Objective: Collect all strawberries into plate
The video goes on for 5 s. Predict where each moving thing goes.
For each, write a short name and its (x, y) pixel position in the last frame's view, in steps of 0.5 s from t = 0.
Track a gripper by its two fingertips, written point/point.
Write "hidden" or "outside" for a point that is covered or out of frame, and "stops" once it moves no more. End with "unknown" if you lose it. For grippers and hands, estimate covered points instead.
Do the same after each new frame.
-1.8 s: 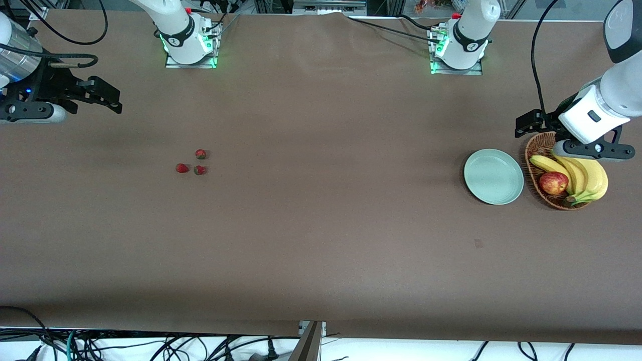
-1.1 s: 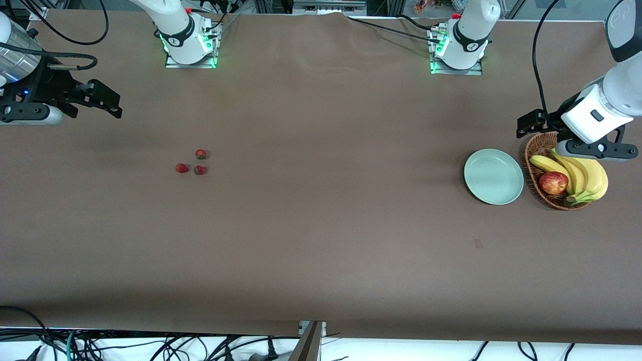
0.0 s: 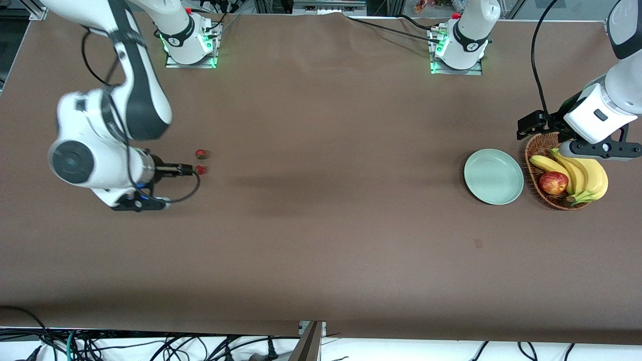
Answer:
red strawberry: (200, 169) (200, 169) (200, 169) hidden hidden hidden hidden (374, 167) hidden hidden hidden
robot's left gripper: (519, 136)/(556, 138) (519, 137)/(556, 139) (518, 138)/(555, 140) (518, 138)/(556, 140) (518, 138)/(556, 140) (516, 140)/(553, 142) (515, 147)/(551, 149) (512, 155)/(547, 156) (500, 161)/(532, 162) (451, 164)/(482, 163) (385, 169)/(410, 161)
robot's right gripper: (154, 171)/(185, 171) (182, 182)/(209, 182) (190, 175)/(212, 175) (197, 171)/(208, 170) (211, 167)/(221, 167) (290, 158)/(300, 159) (366, 164)/(375, 167) (373, 164)/(385, 167) (334, 167)/(357, 173) (221, 166)/(247, 166) (176, 151)/(198, 149)

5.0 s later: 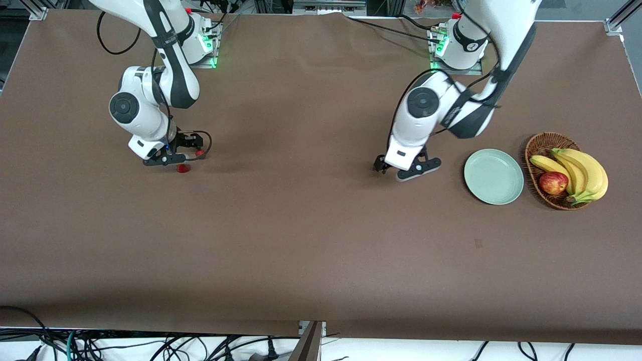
red strawberry: hidden hidden (374, 170) (374, 170) hidden hidden hidden hidden hidden hidden (509, 170)
red strawberry: (201, 153) (201, 153) (201, 153) hidden hidden (326, 158) (365, 161) (369, 161) (373, 161) stops
robot's left gripper: (383, 170)/(408, 162) (373, 176)/(394, 164) (366, 172)/(386, 161) (372, 170)/(379, 165) (390, 180)/(398, 176) (469, 181)/(478, 179) (506, 174)/(515, 174) (503, 172)/(516, 172) (493, 172)/(520, 174) (442, 169)/(469, 168) (379, 161)/(404, 157)
robot's right gripper: (176, 150)/(198, 148) (185, 147)/(206, 146) (191, 152)/(207, 151) (198, 155)/(207, 155) (240, 159)/(249, 158) (335, 154)/(343, 157) (367, 159)/(376, 163) (341, 161)/(360, 171) (236, 169)/(261, 172) (170, 179)/(193, 175) (169, 170)/(190, 167)

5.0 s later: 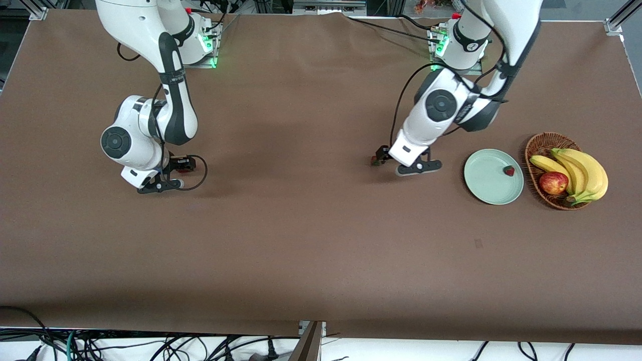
red strawberry: (375, 160) hidden hidden hidden hidden hidden hidden (503, 174) stops
red strawberry: hidden hidden (184, 170) (199, 175) (271, 169) (343, 163) (373, 163) (384, 164) (385, 164) hidden hidden
robot's left gripper: (381, 161)/(407, 157) (364, 160)/(388, 156) (365, 160)/(384, 156) (372, 164)/(381, 162) (423, 178)/(432, 176) (492, 173)/(501, 174) (489, 174)/(499, 175) (486, 174)/(512, 178) (466, 174)/(492, 174) (395, 166)/(421, 163) (373, 167)/(397, 163)
robot's right gripper: (169, 171)/(190, 168) (173, 167)/(193, 164) (180, 168)/(189, 166) (195, 173)/(204, 171) (255, 167)/(265, 167) (336, 159)/(345, 162) (372, 159)/(381, 163) (356, 160)/(378, 171) (308, 158)/(335, 170) (243, 160)/(274, 168) (159, 147)/(193, 151)

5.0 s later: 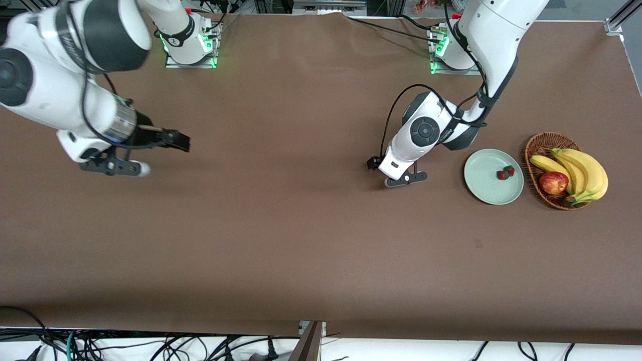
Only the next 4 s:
robot's left gripper: (373, 167)/(397, 163) (374, 167)/(394, 162) (382, 166)/(390, 164) (438, 178)/(447, 177) (473, 179)/(482, 179) (468, 177)/(481, 177) (479, 176)/(508, 177) (494, 151)/(526, 154) (504, 139)/(539, 142)
robot's right gripper: (154, 145)/(188, 149) (111, 116)/(146, 116) (102, 113)/(138, 112) (88, 115)/(127, 114) (86, 118)/(125, 118) (86, 120)/(125, 120) (87, 119)/(125, 119) (79, 117)/(118, 117) (87, 125)/(125, 125)

